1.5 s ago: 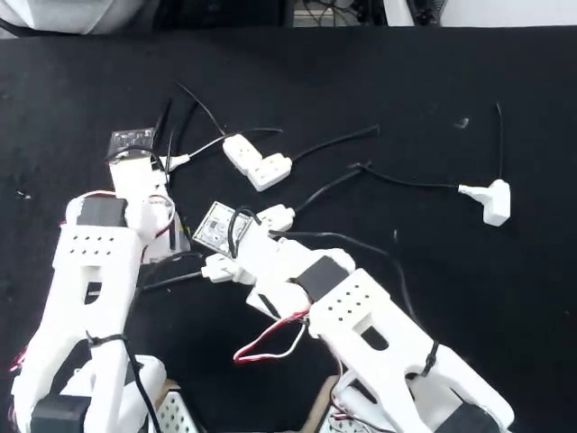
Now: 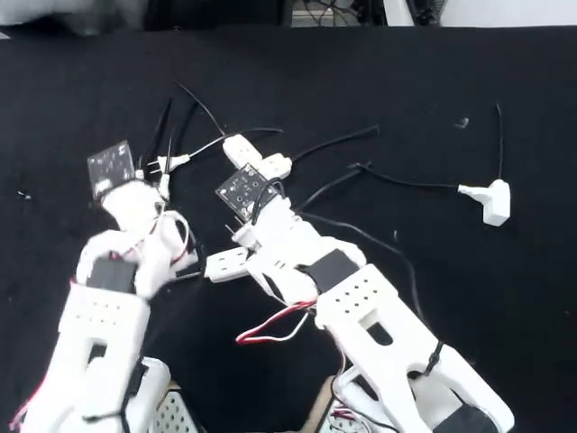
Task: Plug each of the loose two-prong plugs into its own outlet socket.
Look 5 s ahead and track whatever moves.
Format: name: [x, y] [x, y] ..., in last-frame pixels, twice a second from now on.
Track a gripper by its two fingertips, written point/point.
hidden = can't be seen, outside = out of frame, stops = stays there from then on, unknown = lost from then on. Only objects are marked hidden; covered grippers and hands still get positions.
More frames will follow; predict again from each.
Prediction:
white two-prong plug with black cord: [245, 236] [239, 245] [232, 253] [225, 262] [226, 257] [227, 252] [227, 252] [227, 254] [227, 256] [231, 257] [247, 255]
left gripper: [185, 255]/[174, 250] [194, 252]/[182, 245] [202, 248]/[191, 240] [211, 244]/[199, 235] [213, 244]/[203, 236] [207, 239]/[197, 233] [187, 228]/[177, 223] [200, 234]/[189, 227] [212, 239]/[202, 232] [201, 241]/[191, 234] [135, 250]/[123, 246]
right gripper: [252, 232]/[244, 244] [246, 240]/[238, 252] [239, 249]/[231, 260] [233, 257]/[225, 268] [235, 253]/[227, 264] [236, 248]/[228, 259] [236, 248]/[228, 259] [236, 250]/[228, 261] [235, 252]/[227, 263] [239, 252]/[231, 263] [256, 252]/[249, 263]

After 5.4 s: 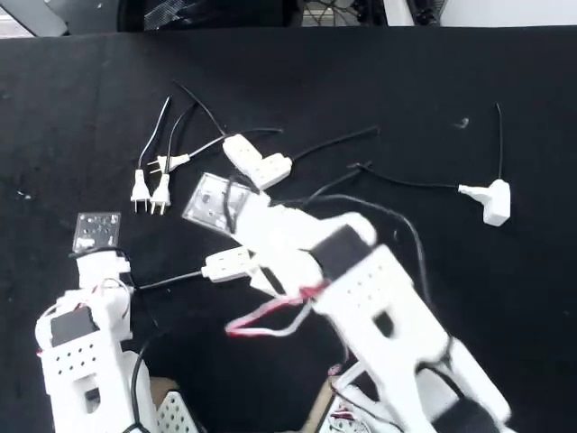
left gripper: [124, 291]/[112, 290] [125, 295]/[113, 294] [126, 299]/[114, 298] [113, 286]/[101, 287] [123, 301]/[111, 301] [108, 298]/[96, 301] stops
right gripper: [265, 258]/[258, 269] [271, 269]/[266, 280] [278, 280]/[274, 291] [254, 253]/[252, 265] [252, 240]/[250, 253] [252, 244]/[250, 256] [246, 244]/[245, 257] [245, 244]/[246, 257] [245, 245]/[246, 257] [242, 247]/[243, 259] [234, 252]/[236, 264]

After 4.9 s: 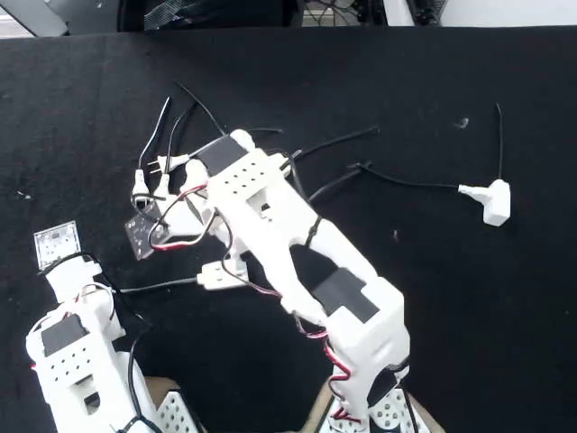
white outlet socket with black cord: [223, 274] [214, 276] [209, 277] [209, 277] [209, 271] [212, 266] [214, 266] [214, 264] [218, 262] [220, 262] [217, 269]
right gripper: [235, 252]/[237, 263] [227, 254]/[230, 266] [222, 256]/[225, 267] [220, 258]/[224, 270] [222, 265]/[227, 278] [233, 260]/[236, 282] [239, 266]/[236, 295] [238, 272]/[233, 301] [240, 268]/[234, 297] [245, 255]/[235, 283] [241, 253]/[228, 279]

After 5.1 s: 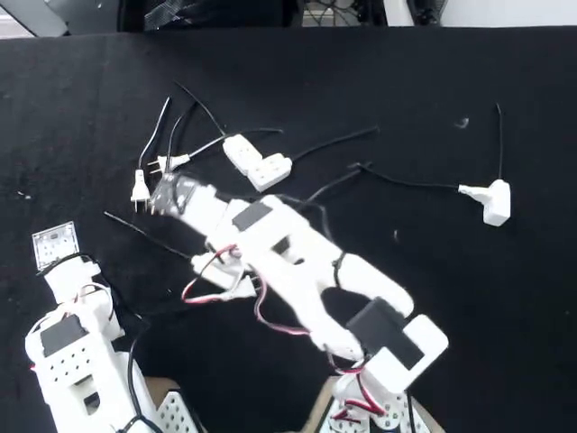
white outlet socket with black cord: [216, 271] [207, 289] [204, 290] [204, 285] [207, 274] [210, 265] stops
white two-prong plug with black cord: [240, 291] [238, 299] [238, 300] [238, 300] [238, 300] [238, 300] hidden hidden hidden [316, 291] [331, 288]
right gripper: [240, 254]/[226, 281] [230, 268]/[217, 294] [224, 274]/[212, 301] [232, 269]/[220, 295] [232, 270]/[221, 295] [234, 274]/[225, 299] [242, 290]/[238, 314] [241, 294]/[238, 309] [256, 296]/[252, 309] [319, 285]/[311, 297] [333, 282]/[326, 294]

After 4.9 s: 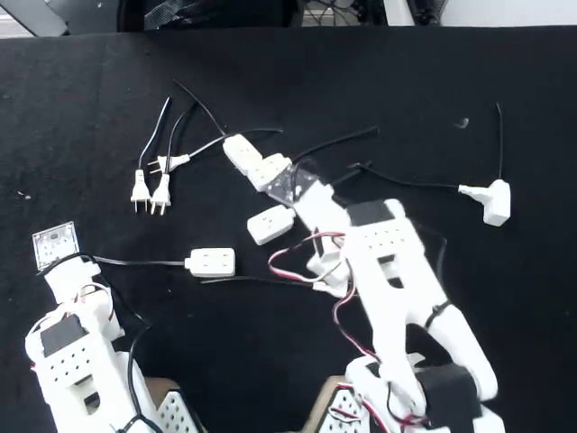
white two-prong plug with black cord: [331, 288] [331, 288] hidden hidden hidden hidden hidden hidden [296, 285] [296, 285] hidden
left gripper: [107, 298]/[96, 301] [107, 298]/[96, 301] [107, 298]/[96, 301] [107, 298]/[96, 301] [108, 297]/[96, 301] [109, 297]/[97, 301] [113, 296]/[102, 299] [124, 293]/[112, 295] [132, 291]/[120, 292] [124, 293]/[113, 295] [110, 297]/[98, 301]
right gripper: [334, 281]/[326, 293] [329, 282]/[325, 295] [328, 282]/[324, 295] [325, 280]/[321, 292] [312, 258]/[305, 271] [298, 237]/[288, 251] [292, 235]/[281, 247] [298, 260]/[287, 271] [303, 280]/[295, 291] [302, 276]/[298, 294] [290, 277]/[288, 297]

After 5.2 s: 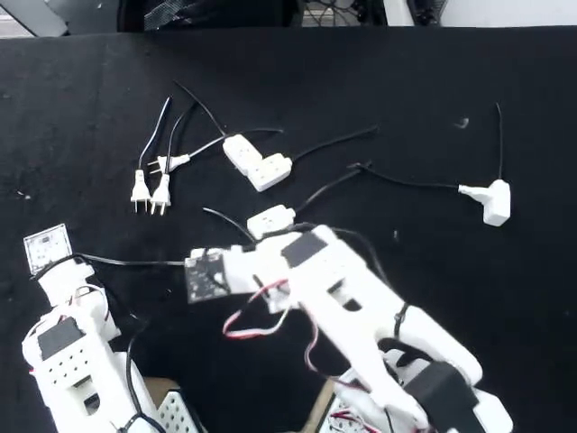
white outlet socket with black cord: [270, 224] [270, 224] [270, 224] [270, 224] [270, 224] [270, 224] [270, 224] [279, 223] [296, 215] [318, 213] [328, 218]
left gripper: [103, 300]/[91, 304] [103, 300]/[91, 304] [103, 300]/[91, 304] [103, 300]/[91, 304] [103, 300]/[91, 304] [103, 300]/[91, 304] [88, 312]/[77, 317] [83, 316]/[72, 321] [86, 314]/[75, 320] [95, 310]/[83, 314] [100, 308]/[88, 311]
right gripper: [284, 280]/[283, 299] [292, 276]/[288, 295] [266, 285]/[264, 305] [284, 293]/[285, 312] [258, 300]/[261, 319] [258, 300]/[266, 318] [255, 293]/[267, 309] [261, 296]/[273, 311] [270, 290]/[273, 308] [290, 278]/[281, 296] [302, 274]/[290, 290]

